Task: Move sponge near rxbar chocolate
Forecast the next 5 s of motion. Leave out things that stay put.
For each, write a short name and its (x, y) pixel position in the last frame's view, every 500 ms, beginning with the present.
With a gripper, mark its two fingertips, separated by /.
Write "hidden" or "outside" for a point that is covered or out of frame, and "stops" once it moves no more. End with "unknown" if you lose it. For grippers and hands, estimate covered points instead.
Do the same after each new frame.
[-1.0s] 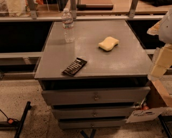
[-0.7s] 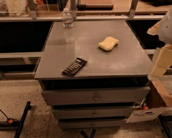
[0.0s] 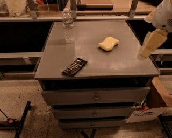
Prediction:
yellow sponge: (109, 44) (109, 44) (109, 44) (109, 44) (109, 44) (109, 44) (108, 44) (108, 44) (108, 44) (110, 38) (114, 34)
robot gripper with yellow fingers: (145, 19)/(140, 58) (135, 21)/(130, 52) (126, 23)/(120, 46) (118, 25)/(111, 43) (110, 30)/(106, 46) (108, 34)/(106, 46) (107, 37)/(106, 47) (107, 40)/(106, 46) (107, 40)/(106, 46) (109, 36)/(108, 41) (112, 32)/(112, 36)

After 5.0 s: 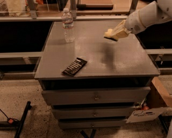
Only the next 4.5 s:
yellow sponge: (114, 34) (112, 39) (110, 44) (103, 50) (97, 54) (95, 55) (95, 57) (95, 60) stops
robot gripper with yellow fingers: (112, 32)/(112, 36) (110, 37)/(111, 42) (109, 43)/(110, 48) (104, 49)/(106, 55) (99, 54)/(101, 60) (97, 55)/(100, 61) (94, 48)/(105, 67) (92, 41)/(110, 73) (94, 38)/(112, 75) (100, 35)/(113, 75)

